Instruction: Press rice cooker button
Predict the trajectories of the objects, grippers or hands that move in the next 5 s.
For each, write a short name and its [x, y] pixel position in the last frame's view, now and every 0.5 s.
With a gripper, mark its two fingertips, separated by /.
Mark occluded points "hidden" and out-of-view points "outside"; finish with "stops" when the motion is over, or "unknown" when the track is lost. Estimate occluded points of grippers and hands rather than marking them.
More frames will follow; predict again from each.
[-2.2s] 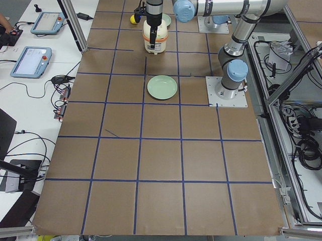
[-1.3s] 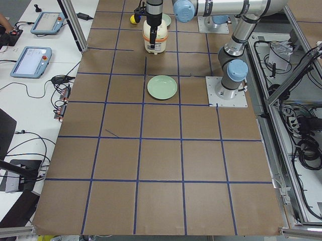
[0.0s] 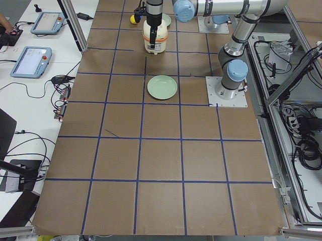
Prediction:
robot's right gripper: outside outside outside outside outside [155, 3]/[155, 3] [153, 12]/[153, 12] [153, 18]/[153, 18] [153, 20]/[153, 20] stops

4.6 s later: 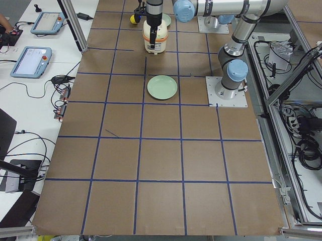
white rice cooker lid: [155, 28] [155, 28] [155, 26] [155, 22] stops
robot's right gripper: [153, 21]/[153, 21] [153, 21]/[153, 21] [152, 18]/[152, 18] [149, 5]/[149, 1] outside outside outside outside outside stops

